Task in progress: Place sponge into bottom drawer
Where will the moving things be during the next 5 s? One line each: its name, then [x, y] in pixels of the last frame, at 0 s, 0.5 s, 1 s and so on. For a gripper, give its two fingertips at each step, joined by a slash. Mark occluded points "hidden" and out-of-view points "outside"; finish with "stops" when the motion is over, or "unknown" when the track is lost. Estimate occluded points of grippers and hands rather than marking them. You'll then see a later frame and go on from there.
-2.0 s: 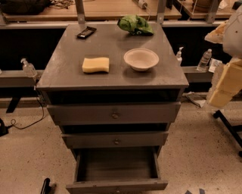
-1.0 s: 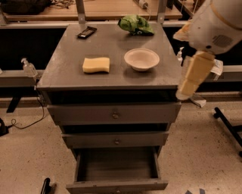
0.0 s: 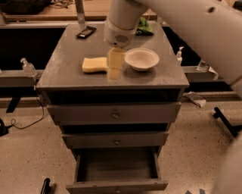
yellow sponge: [96, 65] [96, 65] [96, 65] [96, 65] [97, 69] [102, 63] [104, 63] [98, 87] [93, 110] [102, 123] [111, 136]
robot gripper: [112, 81]/[107, 39] [95, 77]/[94, 40] [87, 78]/[88, 44] [87, 82]/[88, 49] [87, 82]/[90, 63] [92, 73]/[93, 56] [95, 74]/[95, 56] [86, 98]/[87, 78] [78, 122]/[80, 100] [88, 135]/[90, 113] [97, 147]/[101, 125]

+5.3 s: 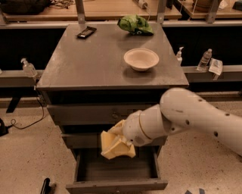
yellow sponge: [117, 145] [119, 144] [121, 141] [123, 139] [123, 141] [126, 145] [129, 150] [131, 154] [131, 156] [131, 159] [131, 162]
robot gripper: [104, 155]/[107, 133] [104, 154]/[109, 133] [108, 149]/[113, 130] [111, 145]/[117, 128] [112, 147]/[118, 131] [117, 151]/[122, 135] [120, 156]/[126, 140] [122, 160]/[127, 144] [123, 162]/[128, 146] [123, 165]/[128, 150] [123, 167]/[127, 152]

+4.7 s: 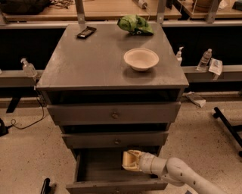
yellow sponge: [131, 161] [130, 162] [130, 163] [128, 165] [128, 167] [128, 166] [129, 165] [128, 167] [128, 166] [127, 165] [127, 163]
robot gripper: [123, 166]/[127, 151] [123, 168]/[127, 153] [123, 169]/[127, 154] [121, 171]/[125, 156] [121, 173]/[125, 158] [121, 172]/[125, 157] [121, 171]/[126, 157] [121, 172]/[126, 159] [121, 172]/[126, 158] [121, 171]/[125, 157] [120, 169]/[124, 156]

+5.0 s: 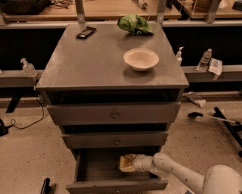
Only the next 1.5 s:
yellow sponge: [127, 163] [127, 163] [123, 167] [120, 171]
robot gripper: [120, 169]/[124, 156] [120, 168]/[125, 154] [120, 173]/[127, 151] [119, 177]/[129, 149]

